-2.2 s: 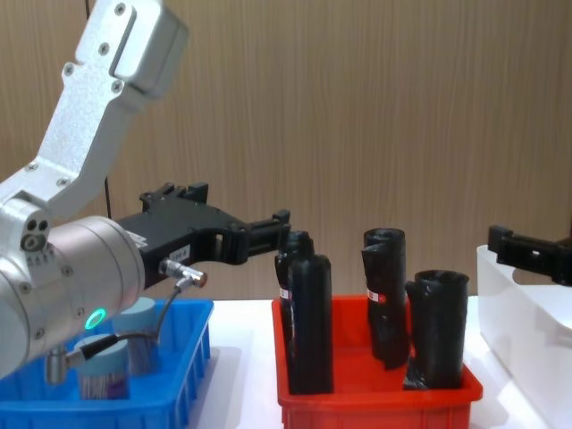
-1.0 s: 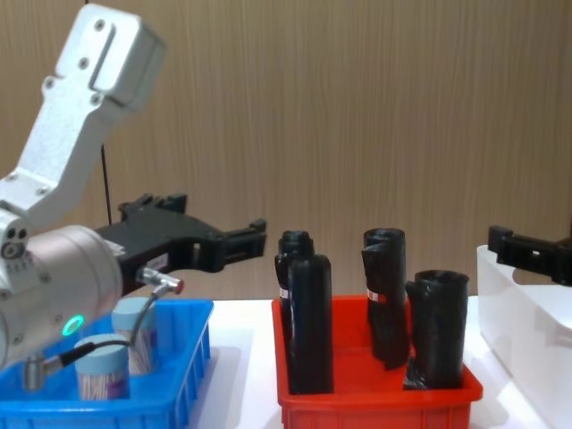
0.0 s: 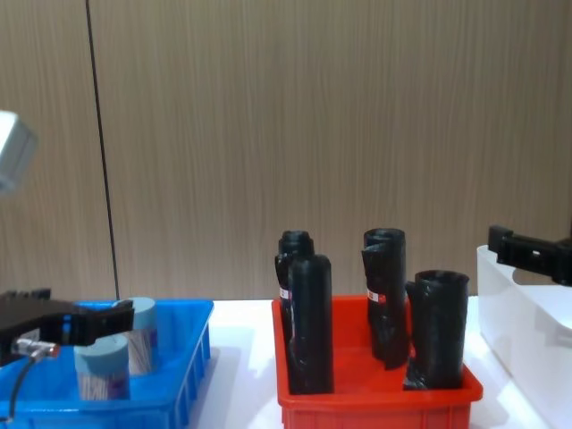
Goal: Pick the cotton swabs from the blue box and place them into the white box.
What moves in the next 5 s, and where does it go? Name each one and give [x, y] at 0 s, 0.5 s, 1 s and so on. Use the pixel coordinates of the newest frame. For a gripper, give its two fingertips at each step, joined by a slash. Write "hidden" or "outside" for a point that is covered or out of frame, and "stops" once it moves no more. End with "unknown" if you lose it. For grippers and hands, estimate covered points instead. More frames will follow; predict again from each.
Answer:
cotton swab jar with light blue lid: [102, 371] [102, 371] [102, 371] [102, 371] [103, 369] [107, 364] [120, 319] [156, 295] [192, 271] [229, 248] [267, 247]
left gripper: [128, 309]/[44, 296] [121, 327]/[41, 317] [120, 342]/[47, 334] [132, 352]/[67, 347] [140, 357]/[86, 351] [140, 353]/[99, 346] [155, 303]/[107, 295] [189, 278]/[147, 269] [224, 252]/[187, 243] [259, 227]/[227, 217] [293, 224]/[265, 214]

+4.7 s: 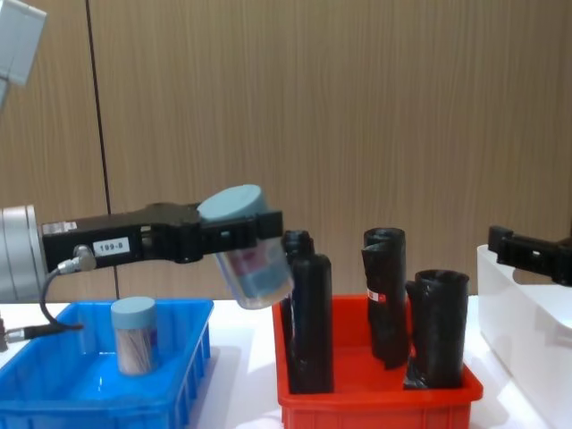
cotton swab jar with light blue lid: [246, 246] [281, 248] [294, 249] [297, 250] stops
left gripper: [273, 224]/[242, 214] [306, 223]/[280, 214] [317, 224]/[292, 214] [320, 224]/[295, 214] stops
right gripper: [494, 239]/[570, 229] [494, 239]/[570, 229] [492, 240]/[570, 230] [468, 260]/[541, 239] [437, 282]/[501, 251] [385, 318]/[435, 274] [325, 328]/[370, 278] [310, 322]/[357, 273] [294, 317]/[343, 267] [288, 310]/[331, 267] [284, 302]/[320, 267]

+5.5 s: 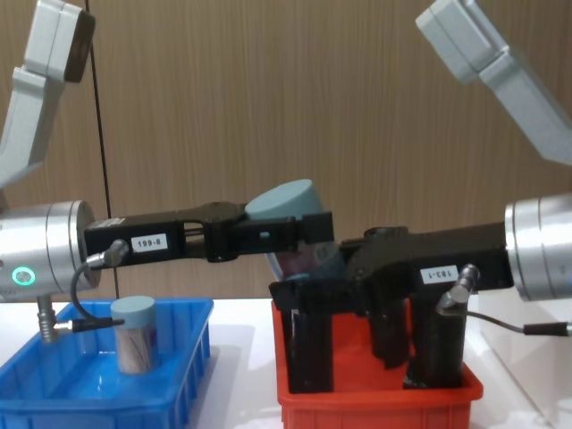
cotton swab jar with light blue lid: [299, 247] [327, 240] [413, 228] [498, 213] [564, 212] hidden hidden hidden hidden hidden hidden
left gripper: [324, 227]/[300, 212] [324, 228]/[301, 210] [324, 228]/[301, 210] [324, 228]/[301, 210] [324, 228]/[301, 210] [324, 228]/[301, 210] [325, 228]/[302, 210] [336, 244]/[302, 223] [343, 258]/[297, 233] [342, 263]/[287, 236] [334, 261]/[270, 233]
right gripper: [281, 295]/[308, 267] [301, 290]/[332, 265] [392, 273]/[425, 251] [474, 252]/[510, 237] [548, 242]/[569, 231] outside outside [554, 280]/[570, 275] [530, 276]/[570, 269] [507, 263]/[570, 254] [496, 244]/[570, 235]

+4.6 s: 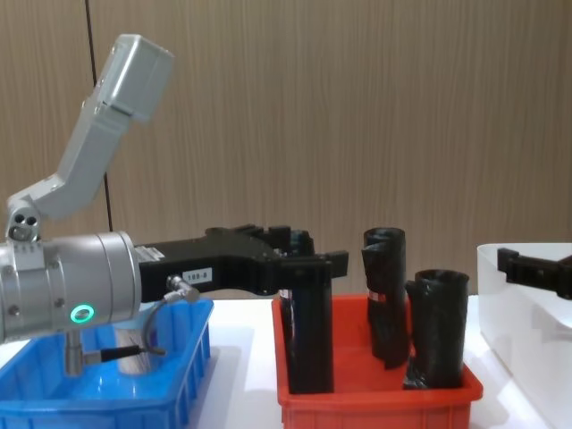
left gripper: [341, 264]/[284, 237] [332, 259]/[267, 231] [317, 248]/[245, 220] [301, 235]/[224, 207] [294, 228]/[214, 200] [286, 222]/[203, 193] stops
right gripper: [503, 260]/[570, 250] [495, 243]/[570, 233] [494, 239]/[570, 229] [493, 239]/[570, 229] [489, 243]/[568, 231] [485, 247]/[565, 232] [464, 265]/[541, 248] [438, 286]/[511, 267] [424, 301]/[489, 281] [417, 310]/[472, 293] [417, 301]/[462, 286]

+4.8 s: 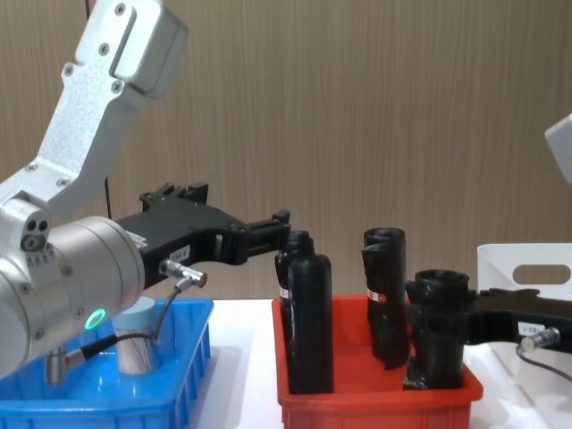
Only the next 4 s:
black garbage bag roll: [437, 332] [436, 311] [443, 272] [505, 197] [560, 201] hidden hidden hidden hidden
right gripper: [414, 315]/[461, 299] [422, 280]/[463, 266] [438, 231]/[473, 219] [505, 154]/[540, 147] outside outside outside outside outside

